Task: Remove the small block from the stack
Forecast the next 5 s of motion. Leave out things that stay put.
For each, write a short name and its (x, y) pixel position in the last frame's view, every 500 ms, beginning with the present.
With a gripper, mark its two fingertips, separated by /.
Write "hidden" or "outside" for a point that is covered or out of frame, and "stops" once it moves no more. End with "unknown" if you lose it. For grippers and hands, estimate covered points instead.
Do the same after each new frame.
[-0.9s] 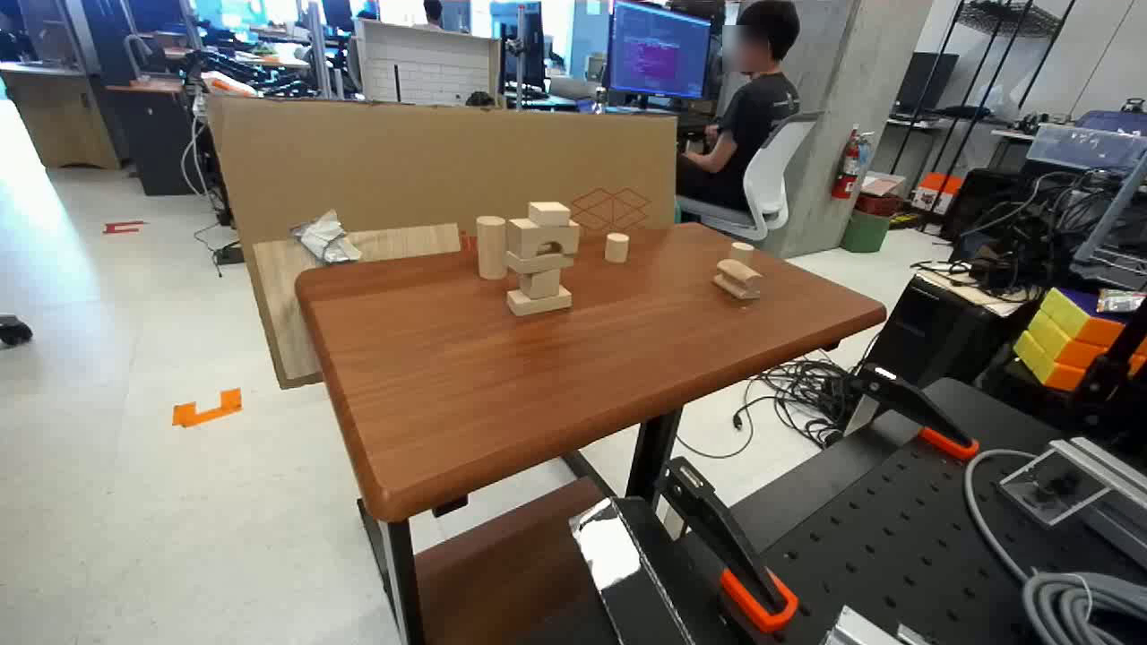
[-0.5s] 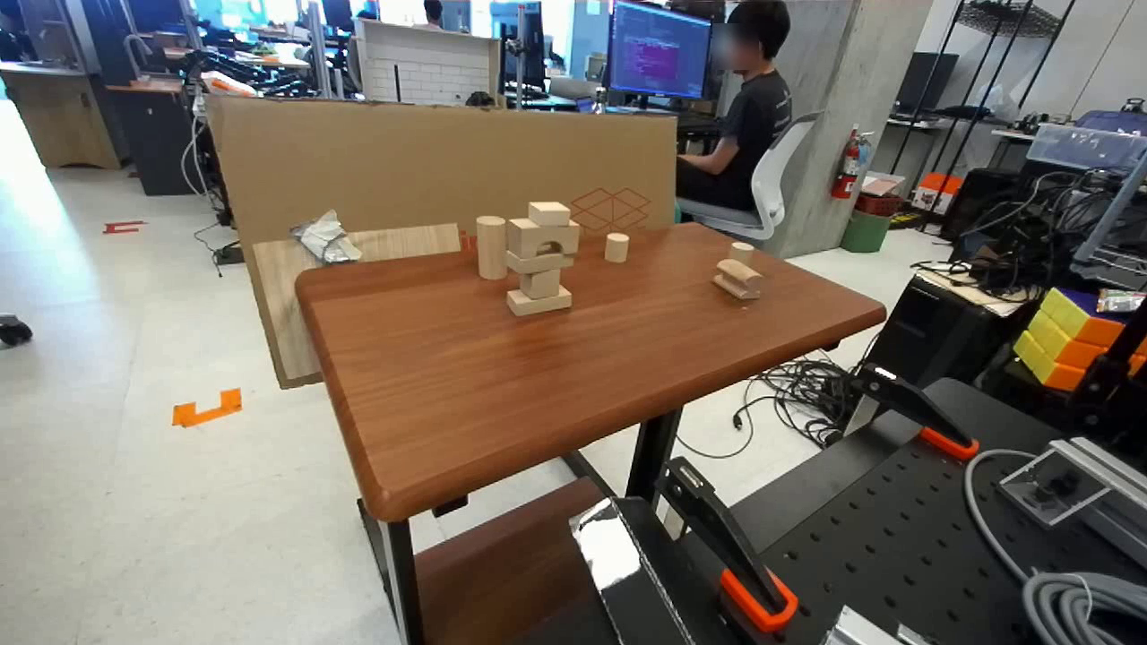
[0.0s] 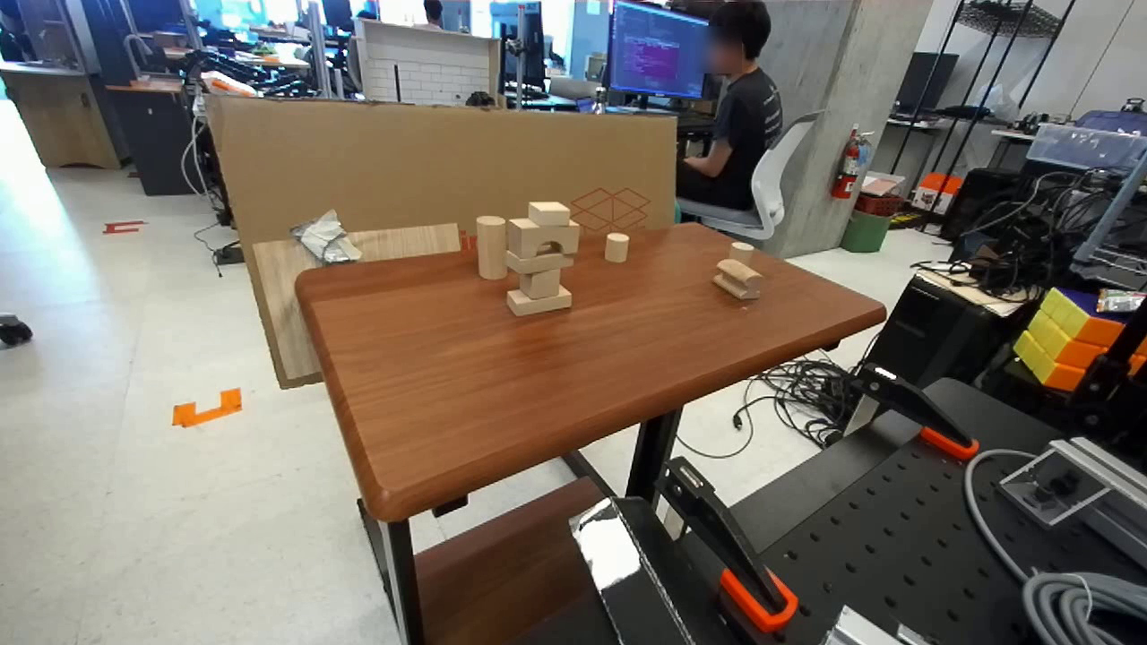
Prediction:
small rectangular wooden block: (548, 213) (548, 213) (548, 213) (548, 213) (548, 213) (548, 213) (548, 213) (549, 212) (551, 209) (559, 163) (605, 184)
gripper: outside outside outside (661, 75)/(576, 67) (618, 130)/(537, 130) (600, 169)/(520, 173) (590, 197)/(513, 204) (569, 208)/(518, 213) (563, 207)/(535, 209) (567, 160)/(536, 160) (617, 166)/(586, 167)

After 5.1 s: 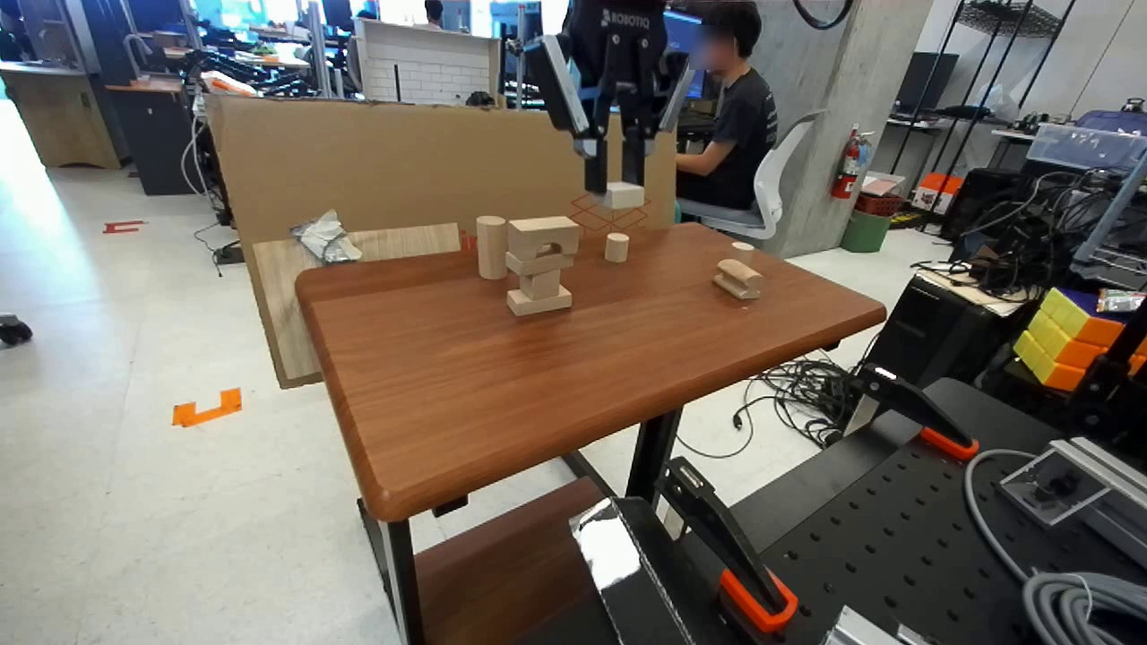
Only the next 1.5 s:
small rectangular wooden block: (620, 195) (616, 277) (609, 315) (600, 331)
gripper: (632, 189)/(601, 192) (630, 268)/(601, 278) (614, 322)/(588, 337) (620, 300)/(562, 331)

